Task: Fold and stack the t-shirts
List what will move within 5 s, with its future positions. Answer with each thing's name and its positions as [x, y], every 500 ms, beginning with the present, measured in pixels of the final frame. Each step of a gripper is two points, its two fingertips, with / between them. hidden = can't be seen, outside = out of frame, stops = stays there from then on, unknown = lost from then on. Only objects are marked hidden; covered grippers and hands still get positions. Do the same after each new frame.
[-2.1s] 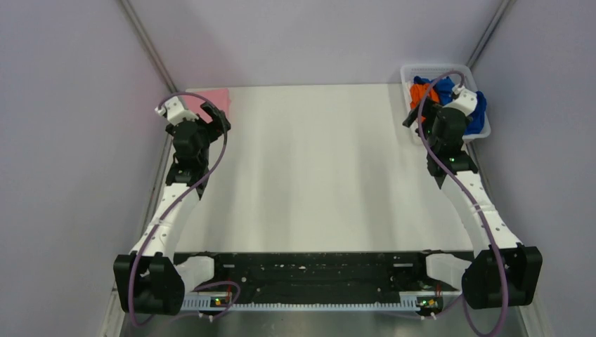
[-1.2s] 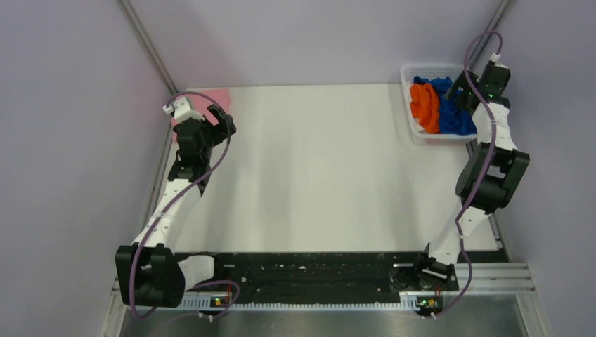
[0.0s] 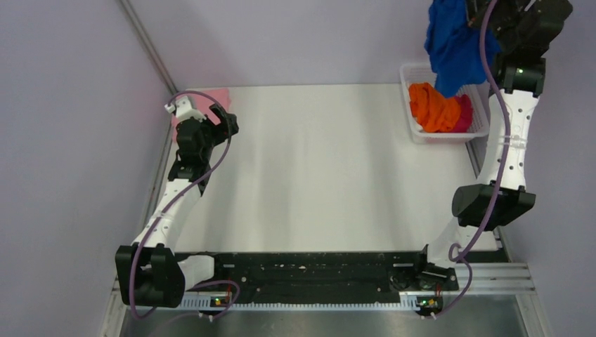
blue printed t-shirt: [460, 43] [341, 93] [323, 157] [324, 162] [324, 162] [325, 161] [326, 157] [322, 137] [315, 107] [313, 79] [302, 69]
robot's left gripper: [212, 127]/[234, 116] [211, 130]/[233, 118] [224, 147]/[244, 134] [256, 190]/[278, 183] [253, 200]/[273, 197] [271, 190]/[271, 190] [281, 185]/[281, 185] [256, 104]/[256, 104] [204, 56]/[204, 56] [204, 15]/[204, 15] [193, 24]/[193, 24]
robot's right gripper: outside [357, 46]/[358, 45] [375, 124]/[401, 123] [369, 118]/[393, 118] [368, 139]/[391, 143] [360, 186]/[382, 189] [364, 199]/[365, 199] [404, 107]/[404, 107] [438, 54]/[439, 54] [424, 14]/[424, 14] [408, 50]/[408, 50]

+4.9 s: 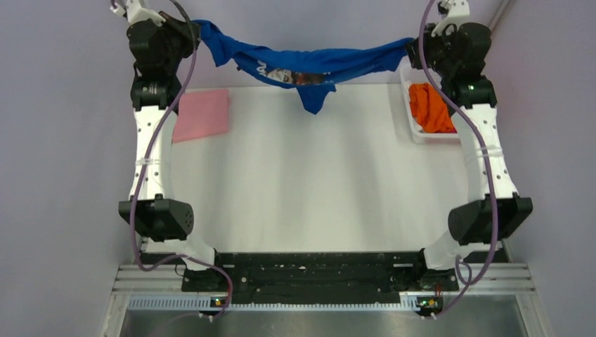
blue printed t-shirt: [305, 65] [285, 106] [287, 165] [288, 168] [288, 168] [305, 153] [307, 149] stops
robot's left gripper: [196, 24]/[196, 24] [165, 2]/[165, 2] [223, 98]/[240, 84] [248, 123]/[270, 113] [262, 169]/[282, 158] [286, 138]/[305, 129] [277, 145]/[298, 137] [251, 197]/[274, 187] [253, 219]/[271, 211] [265, 215]/[269, 213] [260, 215]/[260, 215]
robot's right gripper: [407, 44]/[408, 44] [414, 87]/[415, 87] [407, 152]/[432, 162] [376, 136]/[400, 142] [343, 161]/[366, 163] [363, 149]/[384, 158] [373, 147]/[396, 157] [391, 153]/[415, 166] [391, 167]/[416, 179] [392, 176]/[416, 190] [393, 186]/[416, 200]

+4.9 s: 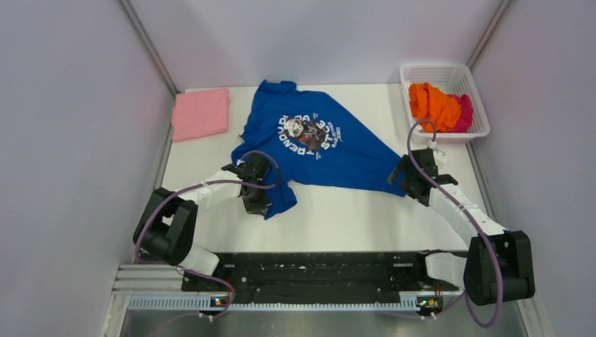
blue printed t-shirt: [307, 149] [307, 149] [307, 148] [308, 143] [313, 122] [276, 141] [297, 180] [311, 190] [310, 195] stops
robot's left gripper: [264, 214]/[264, 214] [259, 211]/[259, 211] [258, 208]/[258, 208] [252, 184]/[252, 184] [211, 86]/[211, 86] [100, 47]/[100, 47] [97, 16]/[97, 16] [224, 76]/[241, 72] [239, 106]/[263, 100] [259, 130]/[278, 119] [261, 134]/[272, 126]
robot's right gripper: [394, 182]/[417, 196] [392, 188]/[410, 198] [390, 184]/[402, 190] [395, 179]/[396, 179] [422, 104]/[423, 104] [472, 85]/[473, 85] [470, 86]/[470, 86] [397, 122]/[399, 122] [374, 120]/[399, 127] [359, 144]/[383, 149] [357, 147]/[380, 152]

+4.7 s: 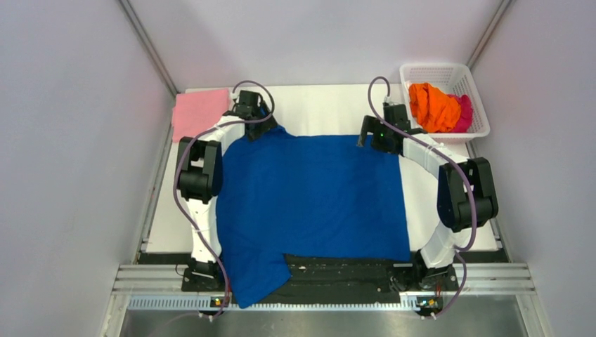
blue printed t-shirt: [307, 199] [307, 198] [307, 198] [307, 197] [307, 197] [307, 197] [307, 197] [307, 197] [308, 196] [308, 185] [306, 164]
robot's left gripper: [260, 136]/[276, 126] [262, 132]/[270, 126] [268, 124]/[268, 124] [281, 105]/[292, 98] [268, 111]/[289, 102] [272, 123]/[290, 111] [281, 102]/[297, 90] [266, 116]/[286, 105] [259, 153]/[281, 145] [258, 138]/[279, 128] [264, 112]/[279, 99]
robot's right gripper: [358, 144]/[381, 149] [357, 148]/[381, 153] [359, 150]/[383, 155] [361, 152]/[385, 156] [361, 151]/[385, 156] [362, 153]/[386, 158] [363, 153]/[387, 158] [363, 153]/[387, 158] [363, 159]/[387, 164] [363, 144]/[386, 150] [363, 128]/[385, 134]

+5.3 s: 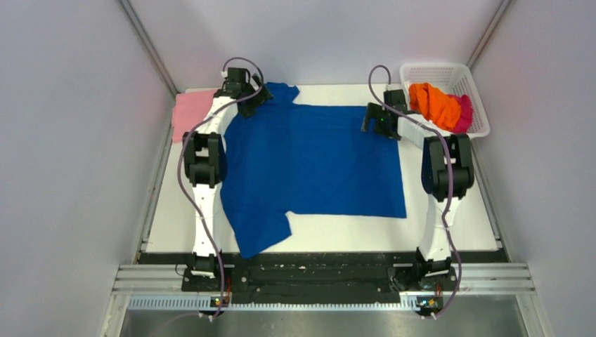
robot's left gripper: [257, 112]/[273, 98] [256, 177]/[281, 166] [245, 256]/[266, 247] [245, 258]/[257, 251] [244, 245]/[254, 237] [246, 243]/[257, 237] [256, 230]/[256, 229] [255, 232]/[255, 232] [254, 242]/[254, 242] [257, 231]/[257, 231] [262, 197]/[262, 197]
robot's right gripper: [364, 131]/[386, 136] [378, 152]/[402, 162] [382, 168]/[406, 180] [383, 171]/[407, 183] [384, 173]/[408, 185] [385, 180]/[410, 191] [387, 179]/[412, 190] [390, 200]/[412, 213] [394, 208]/[409, 219] [400, 210]/[400, 210] [394, 178]/[394, 178]

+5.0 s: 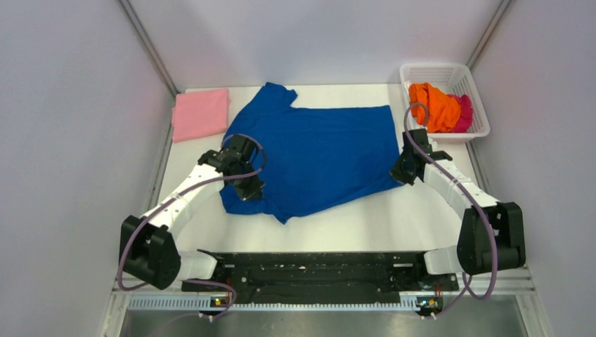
blue printed t-shirt: [306, 154] [307, 145] [307, 142] [307, 141] [307, 141] [307, 141] [307, 141] [307, 141] [308, 158] [309, 183] [309, 183]
robot's left gripper: [262, 197]/[262, 197] [254, 169]/[254, 169] [252, 152]/[252, 152] [251, 135]/[259, 129] [236, 138]/[255, 124] [264, 166]/[285, 154] [251, 109]/[269, 96] [255, 160]/[274, 148] [246, 183]/[265, 168] [238, 218]/[258, 201] [238, 134]/[260, 120]
robot's right gripper: [394, 177]/[394, 177] [392, 157]/[392, 158] [390, 150]/[391, 150] [388, 145]/[392, 147] [381, 139]/[404, 150] [365, 156]/[388, 163] [366, 153]/[391, 160] [359, 153]/[382, 158] [368, 170]/[391, 179] [375, 198]/[400, 210] [372, 148]/[397, 158]

